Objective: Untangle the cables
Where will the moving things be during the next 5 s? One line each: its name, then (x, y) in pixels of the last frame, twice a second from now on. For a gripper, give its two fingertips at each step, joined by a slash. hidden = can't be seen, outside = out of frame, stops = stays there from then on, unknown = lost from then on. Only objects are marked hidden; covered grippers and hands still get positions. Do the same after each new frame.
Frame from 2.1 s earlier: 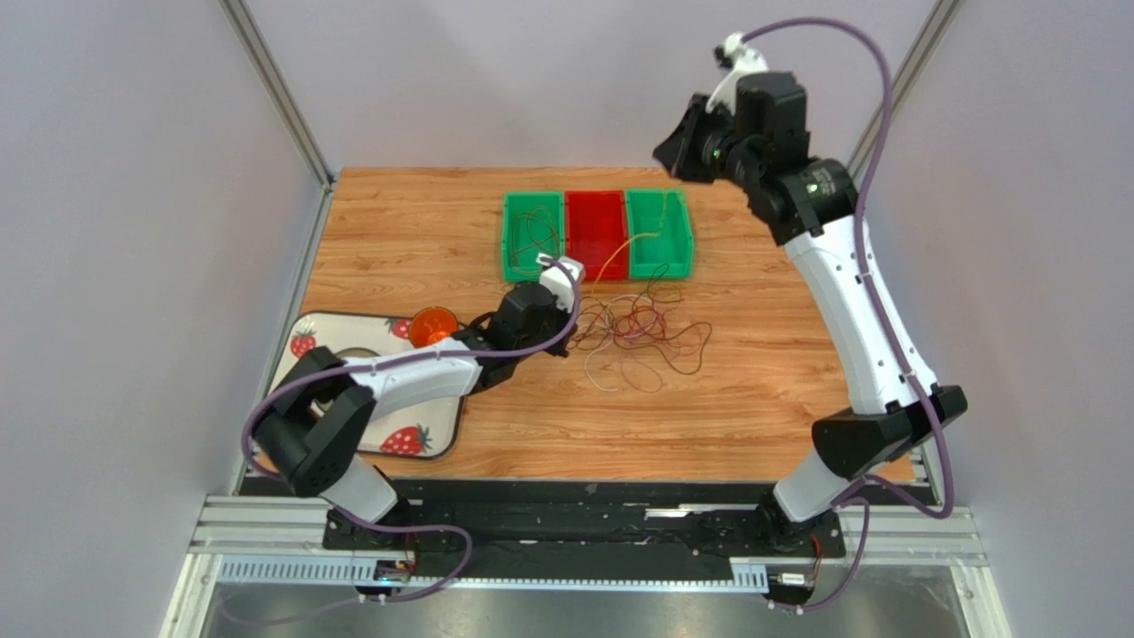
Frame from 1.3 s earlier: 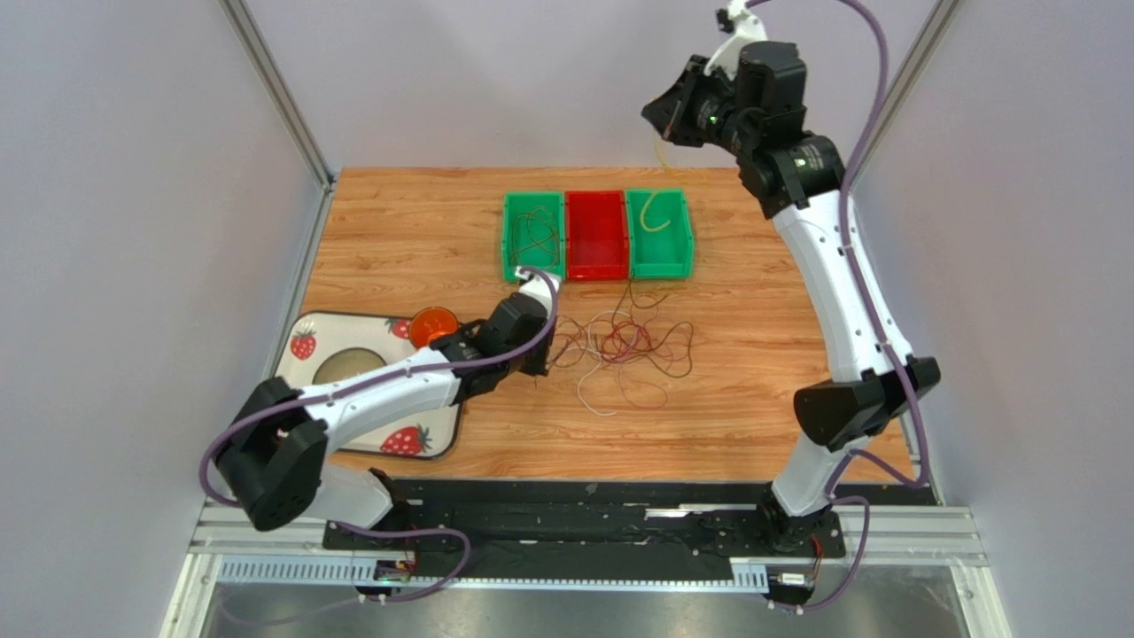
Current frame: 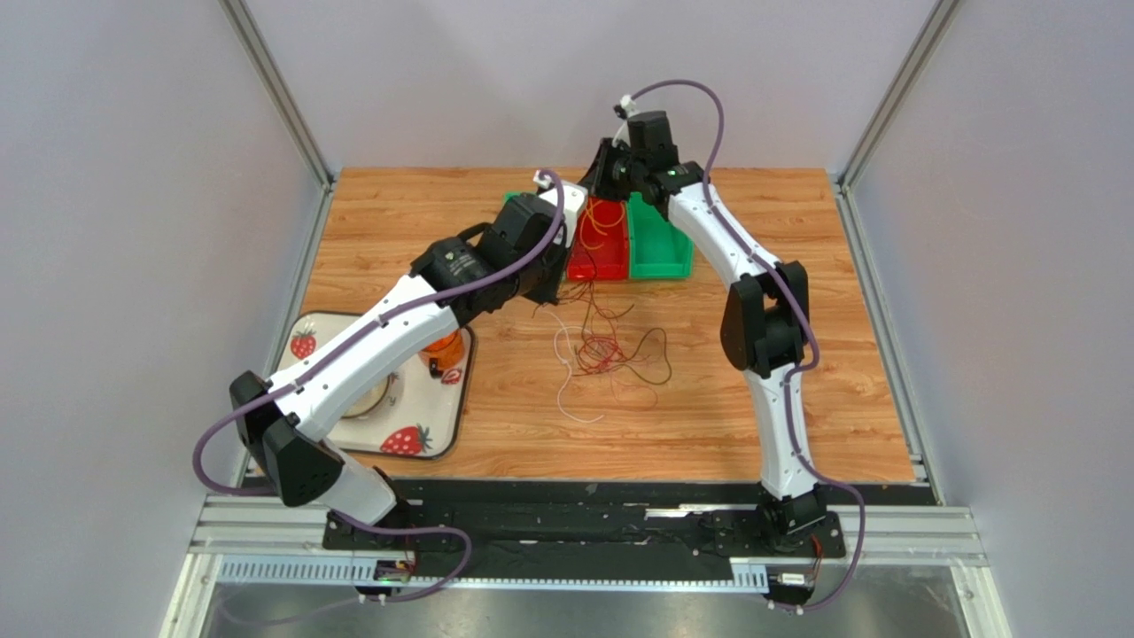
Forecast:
dark brown cable: (587, 305) (576, 307) (576, 308) (581, 308) (585, 306) (588, 292) (587, 266) (589, 265) (590, 261) (592, 252) (598, 226)
white cable: (569, 363) (569, 369) (569, 369) (569, 367) (569, 366) (568, 354) (567, 328) (569, 328) (569, 327) (573, 317) (585, 288)
robot's left gripper: (556, 281)/(556, 281) (538, 299)/(538, 299) (546, 304)/(546, 304) (558, 301)/(558, 301) (560, 301)/(560, 301) (551, 306)/(573, 311) (544, 334)/(569, 338) (585, 319)/(614, 334) (633, 289)/(633, 289) (609, 306)/(609, 306) (594, 335)/(594, 335)
robot's right gripper: (578, 190)/(578, 190) (566, 210)/(583, 214) (588, 214)/(607, 218) (608, 252)/(621, 255) (583, 279)/(585, 279) (588, 249)/(588, 249) (599, 229)/(599, 229) (599, 226)/(599, 226) (598, 227)/(598, 227) (600, 226)/(600, 226) (613, 198)/(613, 198)

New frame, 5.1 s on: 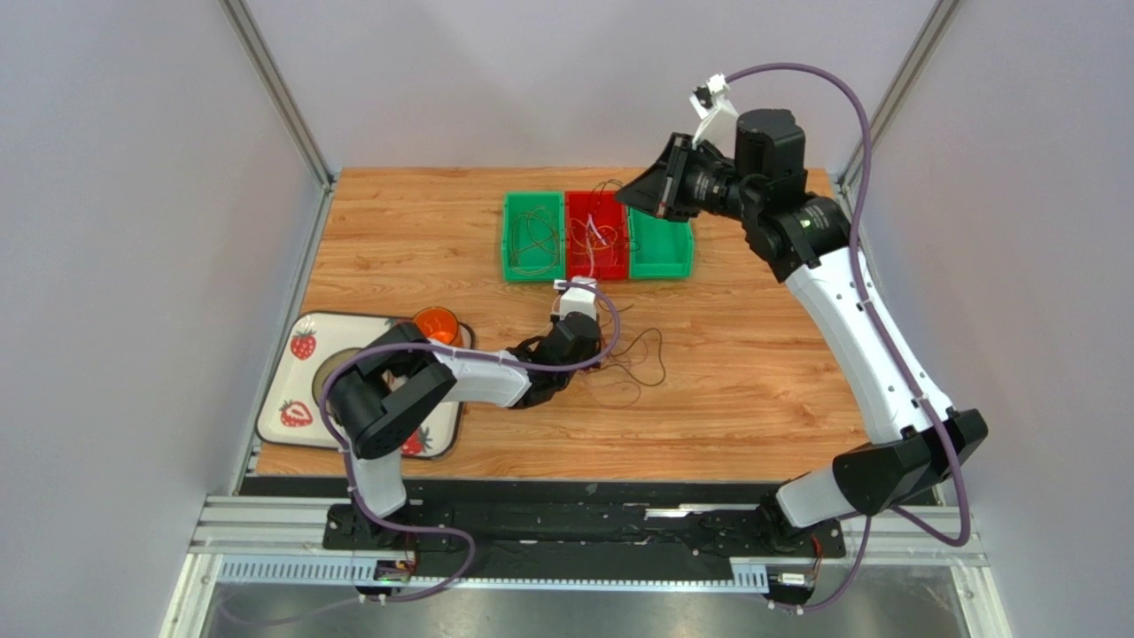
dark brown cable: (599, 222) (635, 152) (628, 163) (619, 195) (618, 195) (618, 195) (619, 184) (618, 151) (599, 163) (594, 209) (594, 229)
red cable: (592, 346) (605, 323) (616, 325) (615, 347) (615, 349) (614, 352) (613, 355) (610, 357) stops
white cable: (587, 284) (617, 229) (627, 242) (613, 274) (614, 272) (615, 272) (616, 279) (616, 307) (607, 338) (598, 346) (597, 347)
robot's left gripper: (593, 337)/(593, 337) (595, 344)/(595, 344) (579, 345)/(618, 361) (556, 328)/(592, 349) (593, 304)/(630, 332) (613, 275)/(653, 305) (625, 280)/(625, 280) (590, 342)/(590, 342) (583, 341)/(583, 341) (555, 340)/(555, 340) (549, 344)/(549, 344)
robot's right gripper: (618, 195)/(618, 195) (661, 101)/(661, 101) (648, 128)/(648, 128) (637, 167)/(637, 167) (635, 166)/(635, 166) (634, 168)/(634, 168) (633, 168)/(633, 168) (646, 97)/(646, 97) (619, 138)/(619, 138) (605, 188)/(605, 188) (600, 202)/(600, 202)

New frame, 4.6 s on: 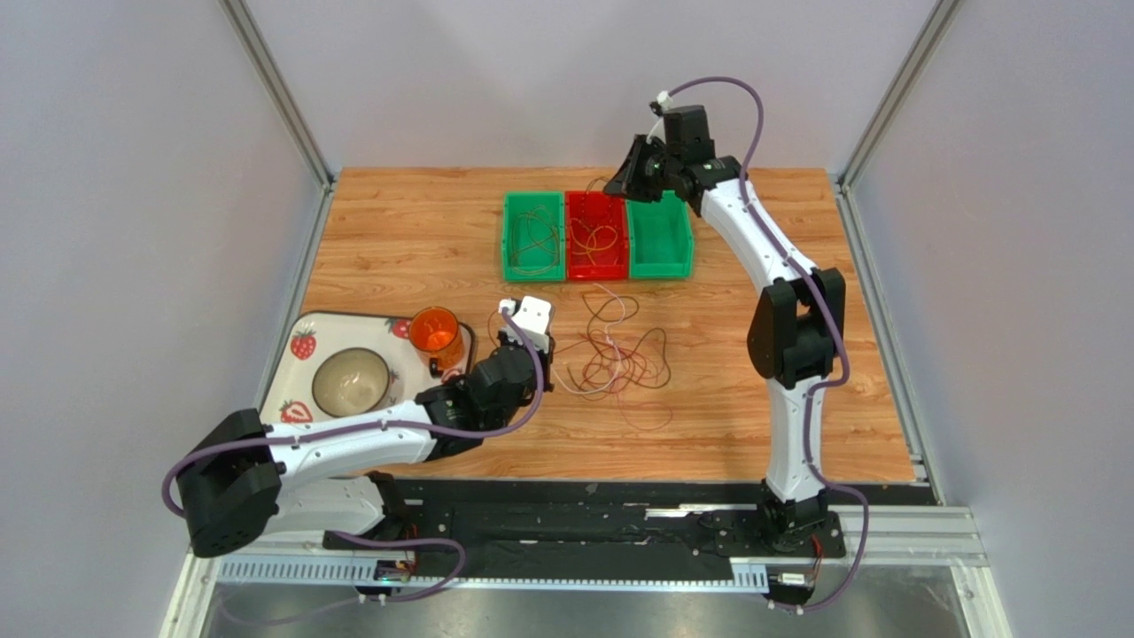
dark brown cable: (594, 214) (594, 232) (595, 247) stops
red cable: (604, 363) (604, 363) (604, 363) (603, 363) (599, 361) (595, 356) (594, 356) (590, 355) (581, 338) (566, 326) (558, 310)
robot's left gripper: (552, 341)/(552, 341) (549, 345)/(549, 345) (547, 346)/(547, 346) (548, 346)/(548, 346) (517, 286)/(565, 294) (503, 372)/(537, 379) (549, 392)/(575, 414) (559, 383)/(574, 398) (566, 338)/(566, 338) (541, 266)/(541, 266) (542, 254)/(542, 254)
robot's right gripper: (607, 190)/(607, 190) (596, 209)/(596, 209) (610, 229)/(616, 229) (597, 197)/(621, 200) (618, 251)/(639, 254) (585, 337)/(601, 336) (588, 331)/(604, 330) (592, 329)/(608, 327) (595, 319)/(609, 319) (587, 325)/(600, 325) (560, 328)/(573, 328)

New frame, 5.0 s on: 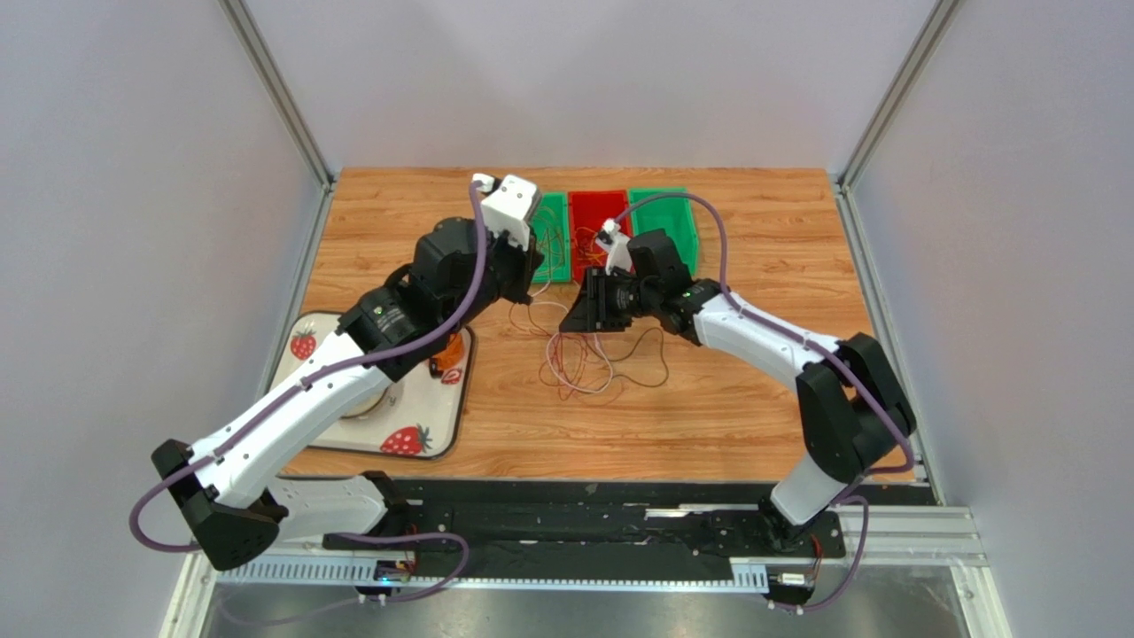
red cable: (558, 310) (558, 307) (553, 290) (538, 264) (471, 197) (434, 172) (525, 190) (545, 191) (551, 191) (559, 190) (561, 186)
white cable: (581, 351) (581, 353) (588, 354) (595, 356) (605, 362) (613, 362) (615, 355) stops
robot's left gripper: (542, 256)/(542, 256) (544, 254)/(544, 254) (546, 258)/(546, 258) (536, 183)/(536, 183) (429, 35)/(429, 35) (416, 29)/(416, 29) (549, 141)/(549, 141) (559, 149)/(559, 149) (563, 148)/(563, 148) (576, 147)/(576, 147) (577, 141)/(577, 141)
robot's right gripper: (561, 327)/(573, 327) (552, 327)/(568, 328) (550, 320)/(556, 320) (571, 341)/(571, 341) (590, 352)/(590, 352) (593, 340)/(609, 339) (598, 265)/(623, 261) (571, 276)/(594, 270) (539, 276)/(556, 267) stops

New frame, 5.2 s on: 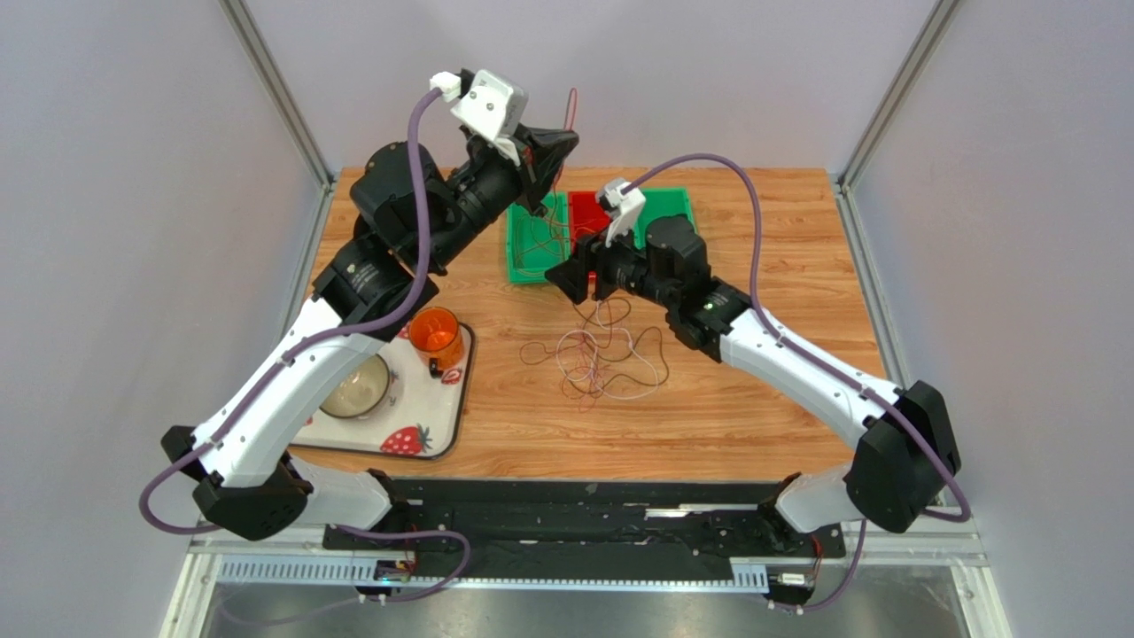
red cable: (560, 184) (563, 183) (563, 183) (558, 183) (560, 182) (566, 175) (679, 162) (682, 162) (683, 182) (685, 199) (682, 186)
robot's left gripper: (577, 136)/(577, 136) (581, 137)/(581, 137) (579, 137)/(579, 137) (572, 137)/(572, 137) (576, 138)/(576, 138) (570, 136)/(570, 136) (485, 154)/(537, 153) (474, 248)/(523, 252) (437, 300)/(487, 310) (426, 322)/(476, 335) (394, 319)/(449, 332)
robot's right gripper: (545, 274)/(567, 259) (524, 264)/(547, 247) (532, 248)/(532, 248) (539, 273)/(574, 247) (517, 251)/(549, 231) (536, 226)/(536, 226) (586, 179)/(586, 179) (609, 125)/(609, 125) (635, 144)/(635, 144) (644, 171)/(644, 171) (638, 153)/(638, 153)

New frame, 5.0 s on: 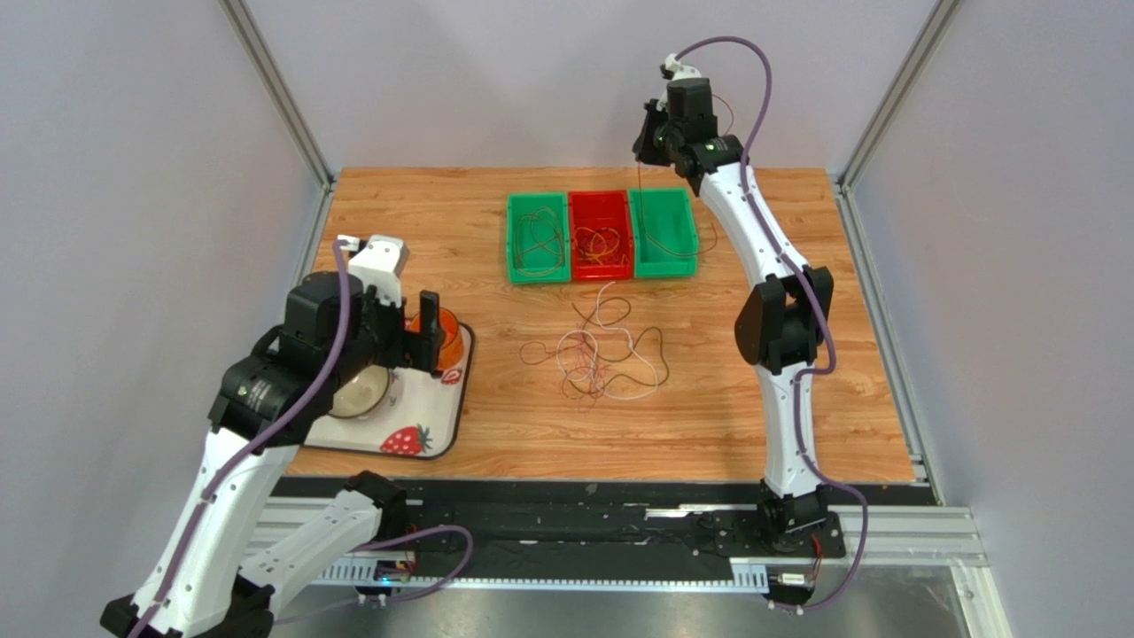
red cable: (682, 184) (682, 205) (683, 220) (673, 221) (669, 220) (638, 215) (659, 232) (664, 222) (667, 220) (667, 228) (667, 235)
robot's left gripper: (388, 321)/(444, 333) (341, 341)/(402, 349) (348, 348)/(406, 354) (339, 355)/(397, 356) stops
robot's right gripper: (638, 148)/(638, 148) (640, 173)/(640, 173) (628, 203)/(628, 203) (614, 194)/(614, 194) (613, 194)/(613, 194) (590, 166)/(590, 166) (627, 201)/(627, 201) (651, 152)/(651, 152) (668, 169)/(668, 169) (641, 159)/(643, 170) (643, 181)/(650, 201)

